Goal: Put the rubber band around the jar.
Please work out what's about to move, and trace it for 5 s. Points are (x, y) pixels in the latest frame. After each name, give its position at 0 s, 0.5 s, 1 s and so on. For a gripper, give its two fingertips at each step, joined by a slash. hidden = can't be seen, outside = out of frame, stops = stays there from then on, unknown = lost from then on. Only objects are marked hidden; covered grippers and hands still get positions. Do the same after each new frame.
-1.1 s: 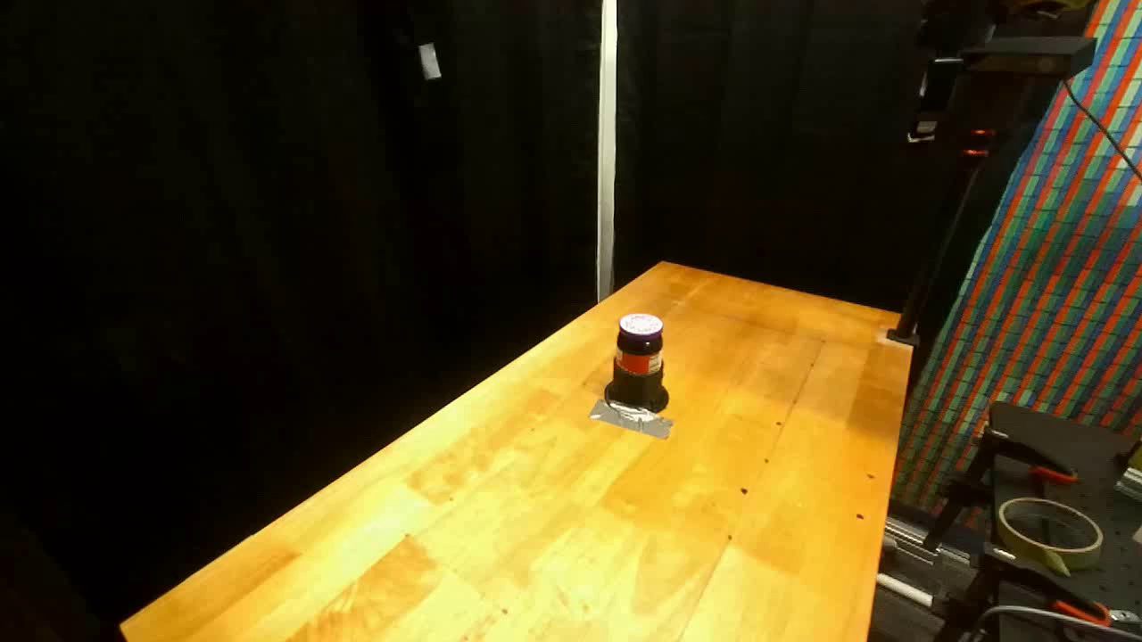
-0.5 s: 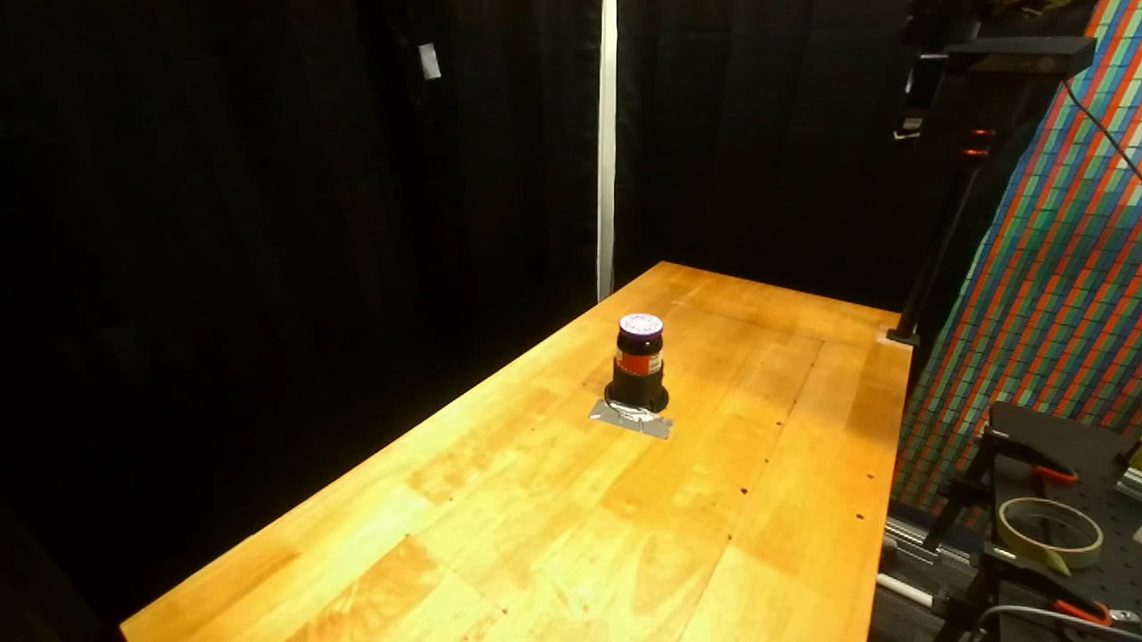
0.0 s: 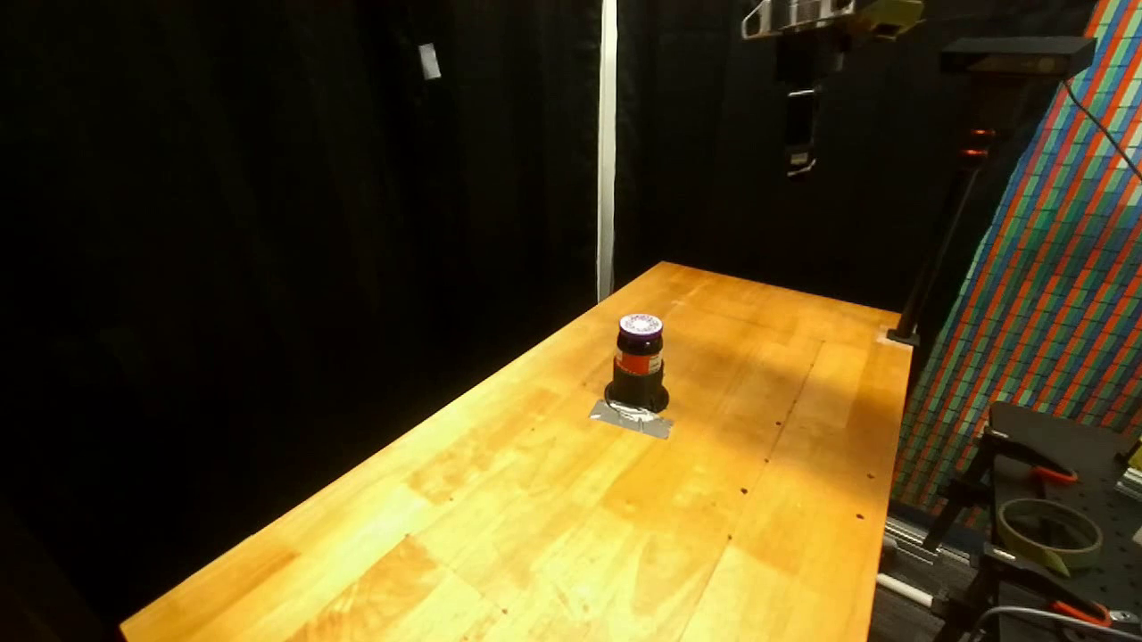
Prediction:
thin rubber band: (801, 169) (706, 225) (639, 268) (626, 295) (631, 312) (630, 316) (633, 318) (635, 321) (648, 330) (649, 337) (646, 339)
gripper: (807, 168)/(802, 181) (709, 223)/(687, 242) (656, 262)/(629, 280) (640, 291)/(613, 307) (648, 309)/(621, 326) (645, 316)/(619, 332) (641, 330)/(617, 348) (651, 326)/(627, 345) (675, 326)/(654, 344) (684, 336)/(665, 356) (675, 336)/(658, 359)

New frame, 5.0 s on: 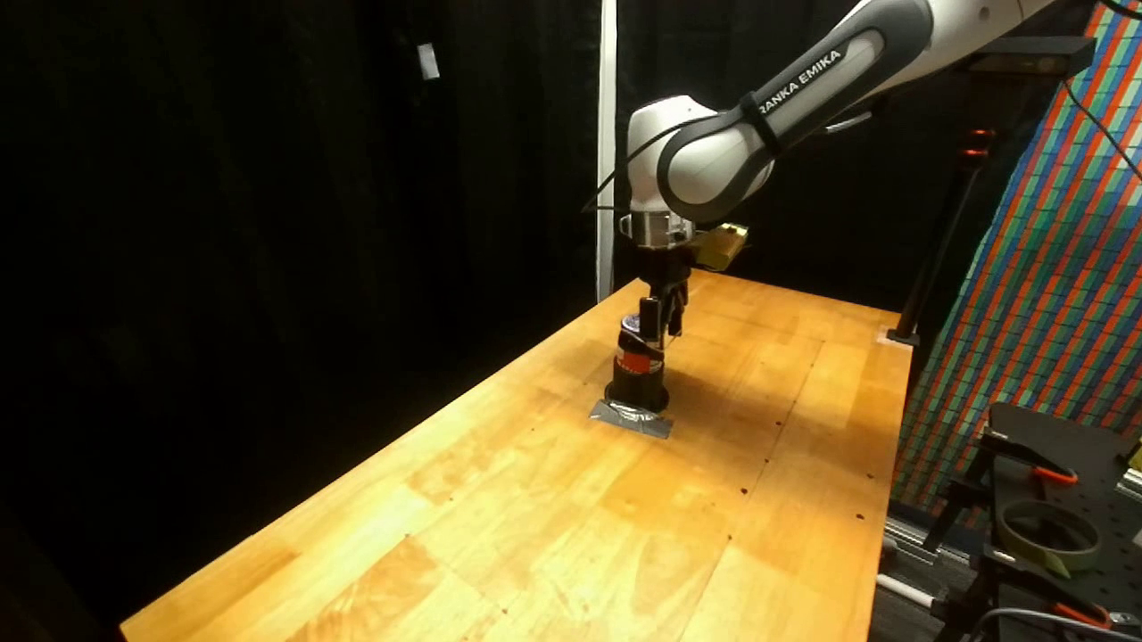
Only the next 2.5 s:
gripper: (675, 336)/(658, 359) (674, 334)/(659, 359) (666, 345)/(661, 361) (666, 341)/(665, 342) (660, 328)/(660, 330) (667, 303)/(666, 305)

